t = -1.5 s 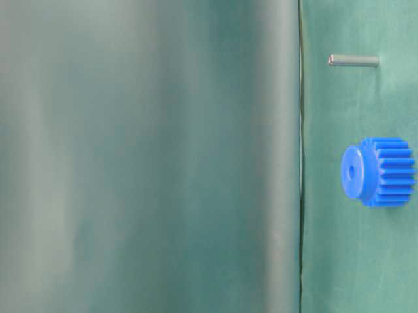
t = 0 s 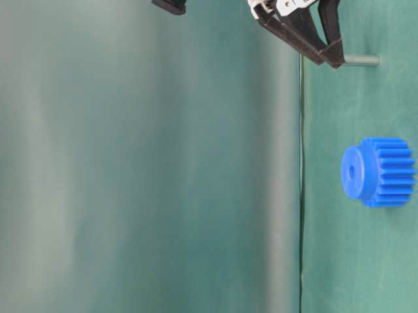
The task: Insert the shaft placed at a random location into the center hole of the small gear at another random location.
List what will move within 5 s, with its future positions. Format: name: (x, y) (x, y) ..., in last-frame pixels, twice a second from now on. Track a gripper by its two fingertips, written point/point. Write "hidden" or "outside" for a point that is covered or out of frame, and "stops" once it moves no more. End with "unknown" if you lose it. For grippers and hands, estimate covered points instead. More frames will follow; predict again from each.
silver metal shaft: (354, 61) (323, 61) (300, 69) (312, 106) (325, 143) (338, 172) (352, 171) (364, 171) stops
black robot gripper: (339, 66)/(323, 62) (305, 65)/(296, 63) (281, 73)/(276, 71) (294, 111)/(289, 110) (307, 150)/(303, 148) (321, 180)/(316, 178) (336, 179)/(331, 177) (349, 179)/(344, 177) (361, 180)/(339, 173) (290, 175)/(281, 169) (267, 112)/(256, 112)

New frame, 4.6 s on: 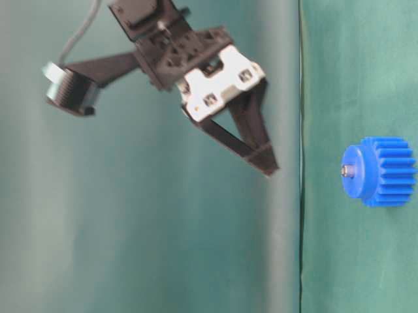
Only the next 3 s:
black robot gripper: (273, 173)/(268, 168) (266, 97)/(253, 98) (246, 26)/(234, 35) (236, 4)/(226, 17) stops

